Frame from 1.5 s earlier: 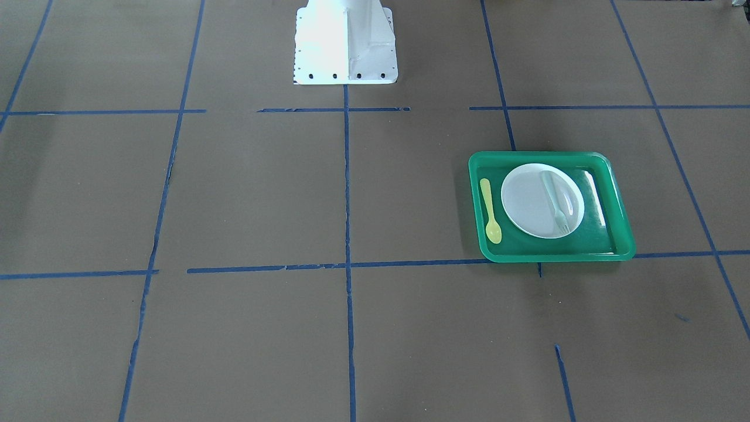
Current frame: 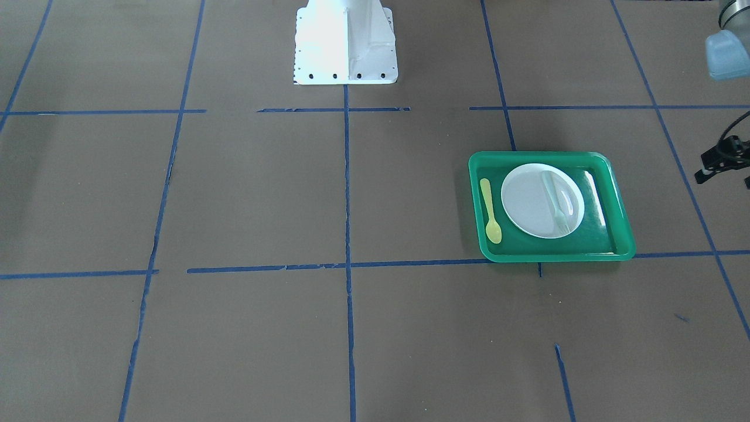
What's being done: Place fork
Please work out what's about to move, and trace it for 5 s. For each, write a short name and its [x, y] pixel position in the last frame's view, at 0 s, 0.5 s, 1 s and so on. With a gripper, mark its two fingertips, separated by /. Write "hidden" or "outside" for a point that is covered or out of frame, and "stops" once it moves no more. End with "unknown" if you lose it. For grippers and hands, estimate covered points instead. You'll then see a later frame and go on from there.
pale green plastic fork: [557, 202] [557, 202] [557, 202] [557, 202] [557, 202] [556, 201] [555, 200] [566, 193] [594, 194] [596, 198] [597, 202]
robot's left gripper: [743, 184]/[698, 179] [634, 191]/[594, 190] [586, 194]/[550, 195] [566, 199]/[534, 199] [562, 199]/[537, 199] [561, 199]/[540, 199] [554, 199]/[546, 199] [566, 189]/[559, 189] [593, 190]/[586, 190] [596, 195]/[589, 195] [597, 198]/[589, 198]

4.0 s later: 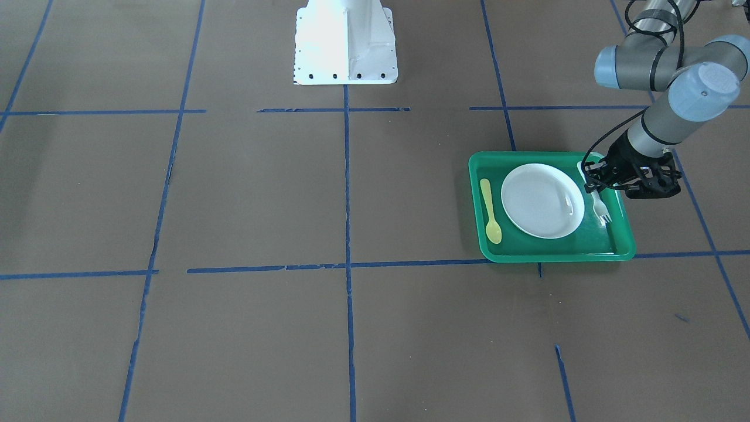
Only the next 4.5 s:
robot's left gripper: [593, 189]/[586, 189] [596, 194]/[589, 195] [597, 198]/[589, 198] [615, 200]/[590, 201] [673, 198]/[641, 198] outside outside outside outside outside

